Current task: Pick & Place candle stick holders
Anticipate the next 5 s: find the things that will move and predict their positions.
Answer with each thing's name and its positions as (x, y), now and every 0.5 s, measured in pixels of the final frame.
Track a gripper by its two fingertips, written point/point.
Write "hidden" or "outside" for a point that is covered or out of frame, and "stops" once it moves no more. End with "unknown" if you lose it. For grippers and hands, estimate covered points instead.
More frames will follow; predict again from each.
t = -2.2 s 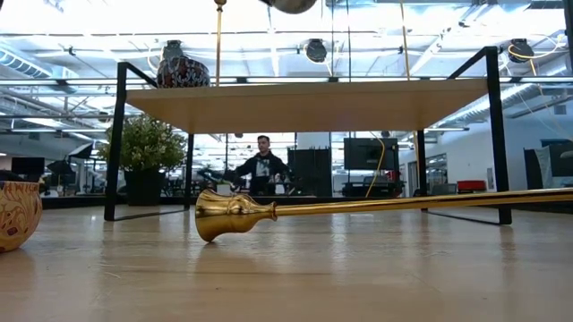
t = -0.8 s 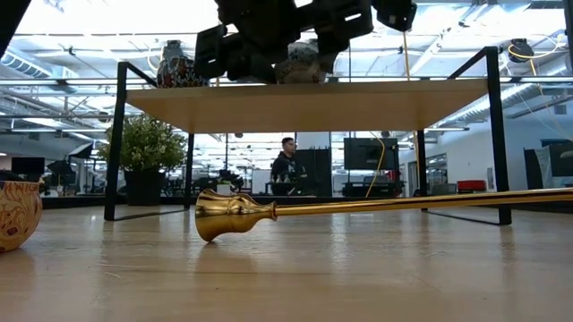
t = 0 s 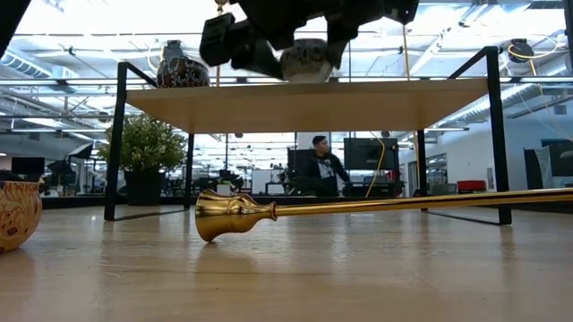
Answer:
white patterned bowl candle holder: (306, 62) (309, 72) stops
robot's left gripper: (285, 76)/(333, 64) (286, 80)/(335, 70) (282, 69)/(335, 58) (280, 29)/(324, 14) outside outside outside outside outside outside outside
robot's right gripper: outside outside outside outside outside outside outside outside/(357, 18) (353, 46)/(353, 46) (341, 68)/(341, 68) (332, 77)/(332, 77)

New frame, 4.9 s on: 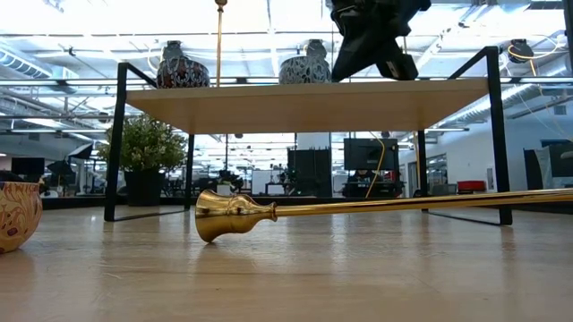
white patterned bowl candle holder: (305, 74) (305, 74) (305, 74) (294, 73) (282, 72) (273, 72) (273, 72) (273, 72) (273, 72) (273, 72) (278, 72)
robot's left gripper: outside outside outside outside outside outside outside (225, 19)/(225, 19) (230, 42)/(230, 42) (237, 57)/(237, 57) (243, 70)/(243, 70)
robot's right gripper: (334, 75)/(334, 76) (328, 77)/(328, 77) (326, 73)/(326, 73) (327, 71)/(327, 71) (318, 71)/(318, 71) (316, 64)/(316, 64) (309, 49)/(309, 49) (341, 6)/(341, 6) outside outside outside

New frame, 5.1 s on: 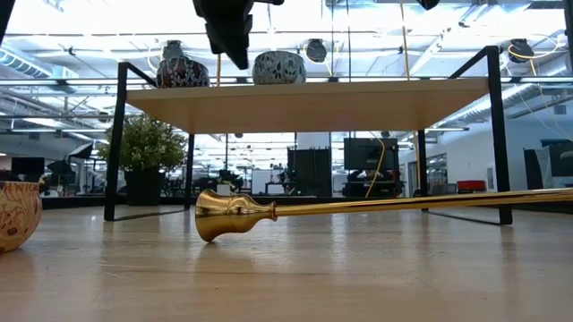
robot's left gripper: (244, 69)/(244, 69) (248, 72)/(248, 72) (252, 72)/(252, 72) (259, 69)/(259, 69) (234, 40)/(234, 40) outside outside outside outside outside outside
robot's right gripper: outside outside outside outside outside outside outside outside outside (465, 54)/(465, 54) (509, 14)/(509, 14)

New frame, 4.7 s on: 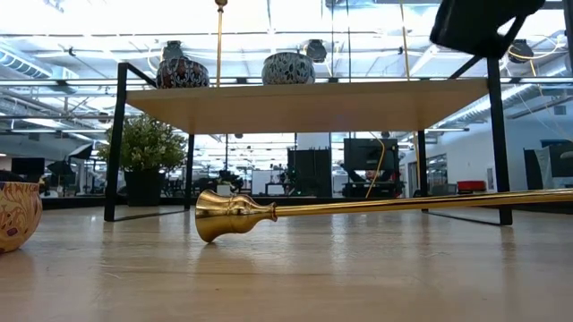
gold candlestick holder: (385, 207) (385, 207) (385, 207) (385, 207) (385, 207) (385, 207) (385, 207) (384, 202) (380, 157) (376, 11) hidden
robot's right gripper: (454, 30)/(454, 30) (528, 51)/(528, 51) (532, 110)/(529, 113) (541, 79)/(501, 125) (538, 105)/(499, 140) (527, 172)/(494, 180) (545, 201)/(510, 206) (546, 213)/(524, 215) (540, 199)/(536, 201) outside outside

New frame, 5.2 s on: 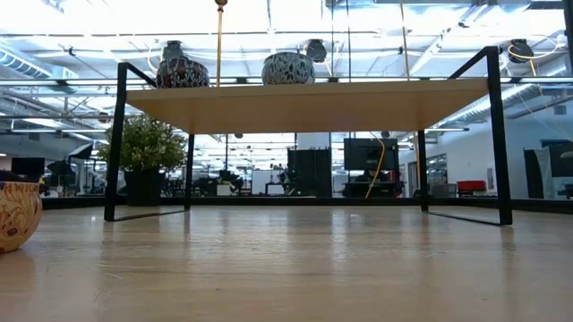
robot's left gripper: outside outside outside outside outside outside outside outside outside outside (305, 28)/(307, 28)

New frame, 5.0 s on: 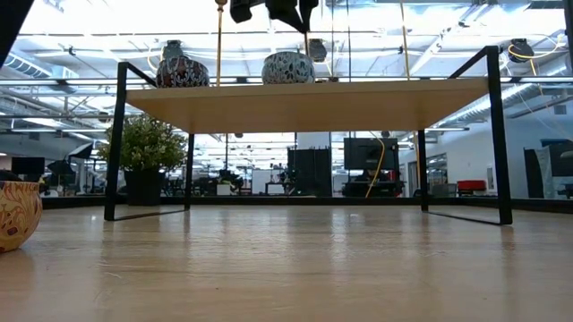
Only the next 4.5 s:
robot's left gripper: (305, 28)/(307, 28) (297, 43)/(298, 42) (293, 48)/(295, 47) (294, 58)/(295, 57) (294, 59)/(295, 59) (294, 62)/(298, 61) (296, 61)/(300, 60) (290, 63)/(295, 62) (290, 66)/(298, 65) (284, 68)/(302, 65)

